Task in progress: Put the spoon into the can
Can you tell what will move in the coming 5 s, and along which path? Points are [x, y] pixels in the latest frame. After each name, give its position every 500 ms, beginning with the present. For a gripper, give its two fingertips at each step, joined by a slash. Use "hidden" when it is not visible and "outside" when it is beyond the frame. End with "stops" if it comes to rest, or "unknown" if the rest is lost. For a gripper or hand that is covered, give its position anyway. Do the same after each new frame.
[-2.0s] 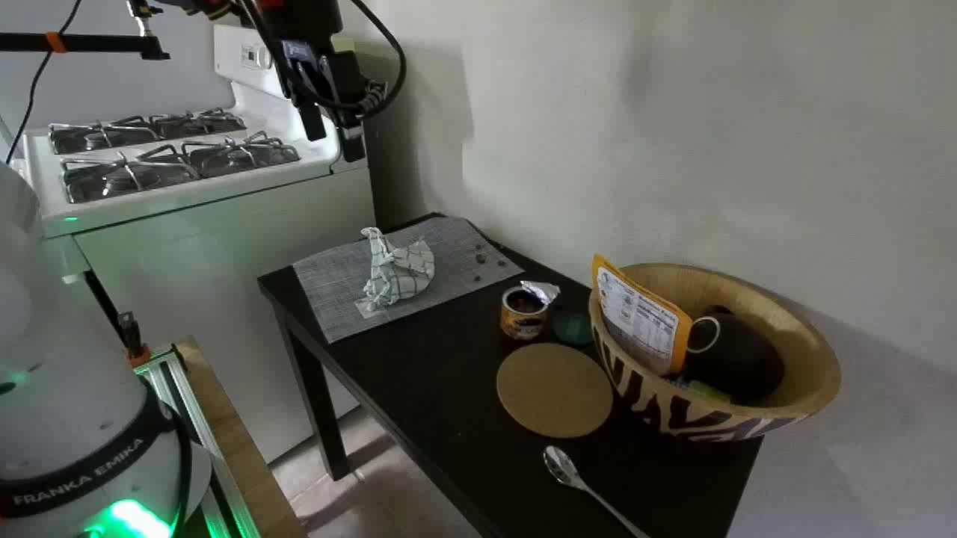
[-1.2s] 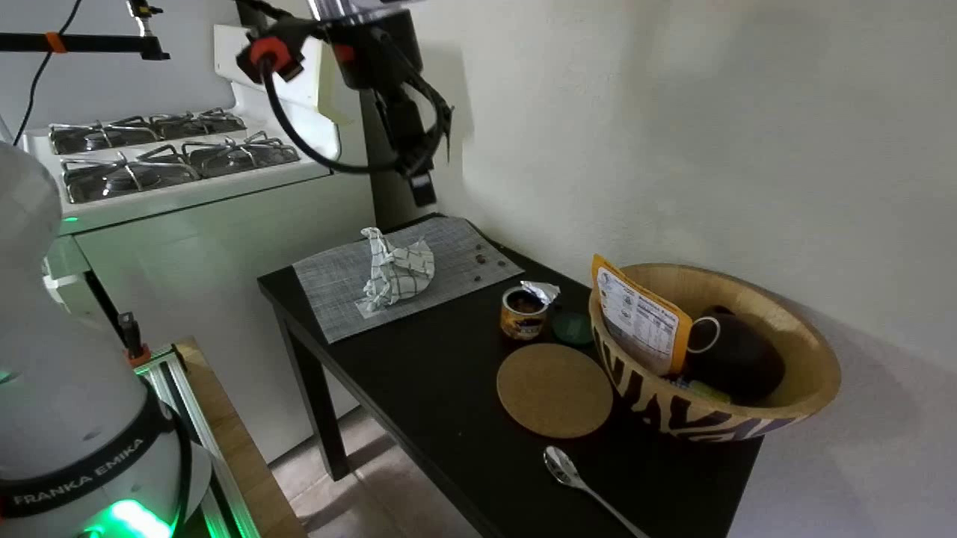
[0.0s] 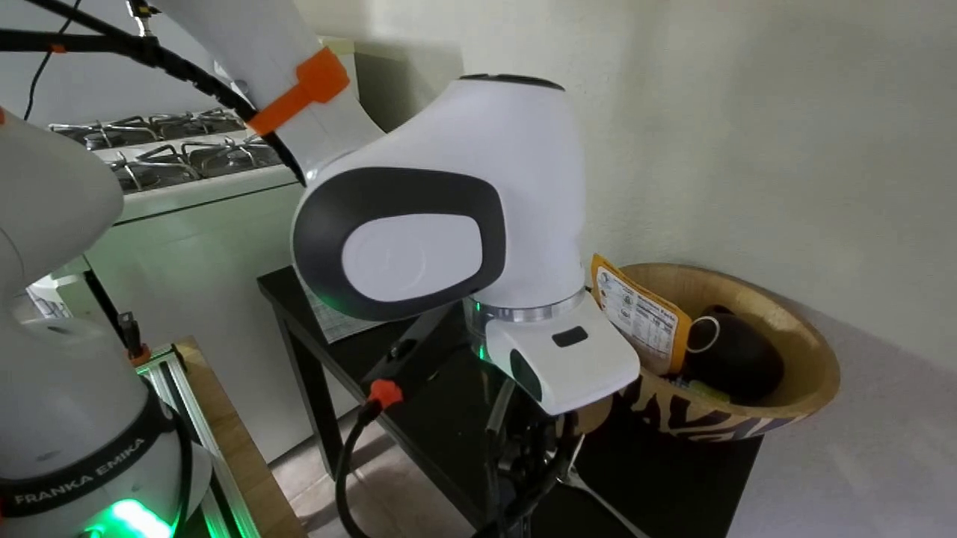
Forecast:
metal spoon: [595, 495] [595, 495] [595, 495] [595, 495] [595, 495] [595, 495] [595, 499] [592, 506] [582, 483] [542, 444] [486, 395]
gripper: [523, 531]/[544, 450] outside/[575, 481] outside/[604, 489] outside/[624, 499] outside/[636, 496] [585, 526]/[617, 476] [579, 514]/[593, 494] [583, 516]/[586, 511] [568, 485]/[570, 480] [534, 449]/[536, 444] [485, 400]/[485, 395]

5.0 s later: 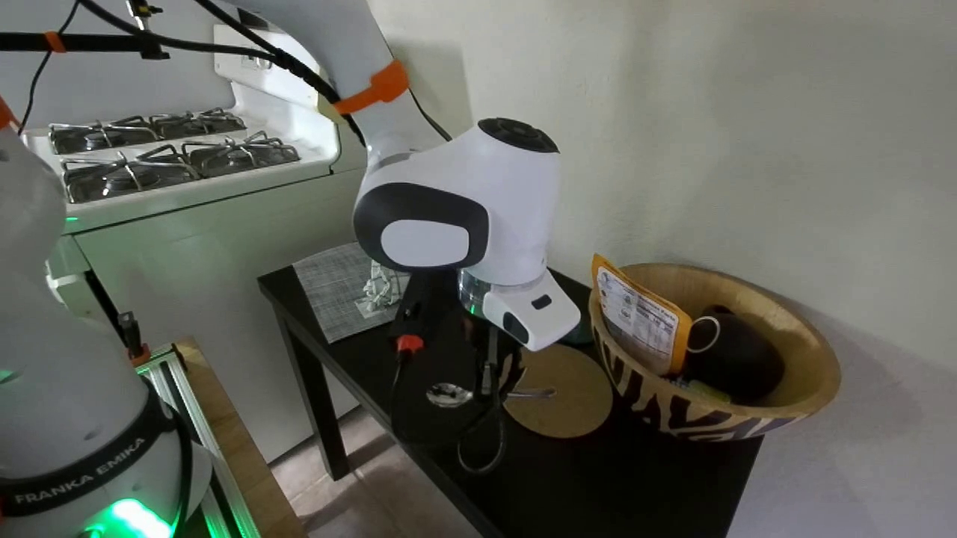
metal spoon: [486, 395] [455, 368] [452, 355] [473, 335] [520, 291] [559, 278] [552, 271] stops
gripper: [485, 400]/[485, 395] [453, 368]/[451, 364] [456, 360]/[454, 357] [477, 343]/[475, 340] [520, 287]/[518, 285] [559, 279]/[557, 276] [539, 248]/[537, 246] [542, 262]/[540, 260] [557, 272]/[555, 270] [553, 273]/[552, 271] [550, 268]/[548, 266]

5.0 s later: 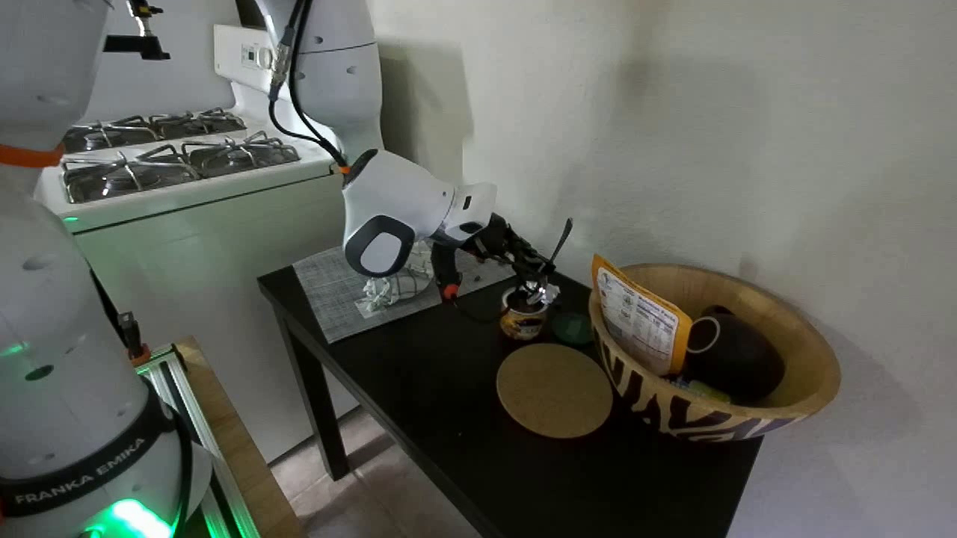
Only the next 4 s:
metal spoon: [547, 267] [549, 272] [550, 273] [546, 279] [548, 285] stops
gripper: [550, 268]/[548, 266] [552, 272]/[551, 270] [555, 270]/[554, 269] [549, 279]/[548, 277] [550, 286]/[548, 285] [559, 295]/[558, 293] [557, 297]/[556, 295] [547, 306]/[542, 290] [534, 289]/[527, 265]

